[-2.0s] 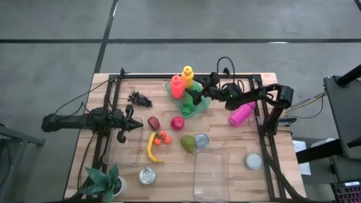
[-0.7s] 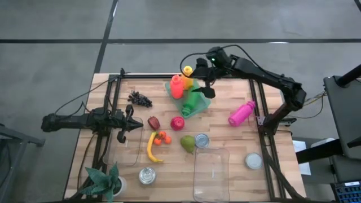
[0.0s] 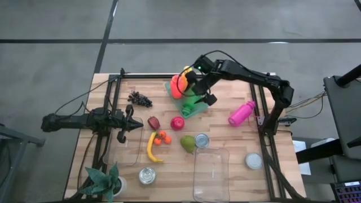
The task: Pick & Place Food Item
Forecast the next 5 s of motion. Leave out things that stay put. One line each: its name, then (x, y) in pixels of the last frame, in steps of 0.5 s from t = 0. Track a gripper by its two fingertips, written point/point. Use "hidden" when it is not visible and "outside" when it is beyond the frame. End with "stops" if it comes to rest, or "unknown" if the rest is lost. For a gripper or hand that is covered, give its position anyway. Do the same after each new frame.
robot's right gripper: (194, 104)/(185, 93) (192, 110)/(182, 102) (192, 112)/(182, 106) (191, 113)/(180, 108) (192, 113)/(181, 108) (191, 112)/(183, 109) (190, 112)/(183, 108) (189, 110)/(182, 106) (189, 110)/(182, 106) (189, 112)/(182, 107) (189, 114)/(181, 110)

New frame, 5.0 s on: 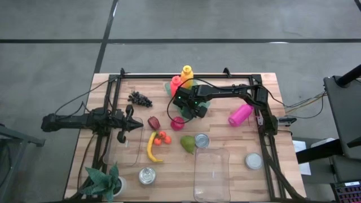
green bottle: (191, 100) (191, 99) (191, 99) (191, 99) (190, 99) (188, 98) (185, 95) (184, 95) (184, 96) (185, 99) (184, 101)
robot's right gripper: (189, 114)/(181, 110) (188, 114)/(181, 110) (188, 114)/(182, 110) (188, 114)/(182, 111) (187, 113)/(181, 110) (185, 111)/(180, 107) (181, 107)/(176, 100) (178, 103)/(174, 96) (181, 94)/(180, 86) (183, 98)/(182, 90) (184, 99)/(183, 92)

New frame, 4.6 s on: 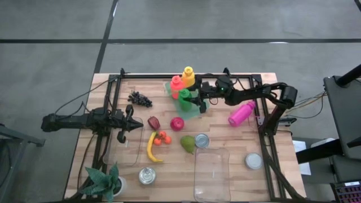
robot's right gripper: (183, 98)/(183, 91) (184, 100)/(183, 93) (181, 102)/(181, 95) (181, 103)/(181, 96) (180, 104)/(180, 97) (180, 101)/(181, 94) (180, 102)/(180, 95) stops

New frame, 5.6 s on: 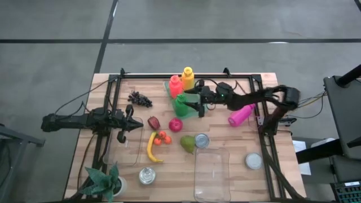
robot's right gripper: (184, 102)/(184, 92) (206, 88)/(213, 84) (231, 91)/(240, 97) (249, 101)/(257, 109) (250, 98)/(257, 107) (254, 95)/(262, 103) (250, 94)/(258, 102) (247, 100)/(254, 107) (242, 103)/(249, 109) (240, 101)/(247, 108) (241, 102)/(246, 107)

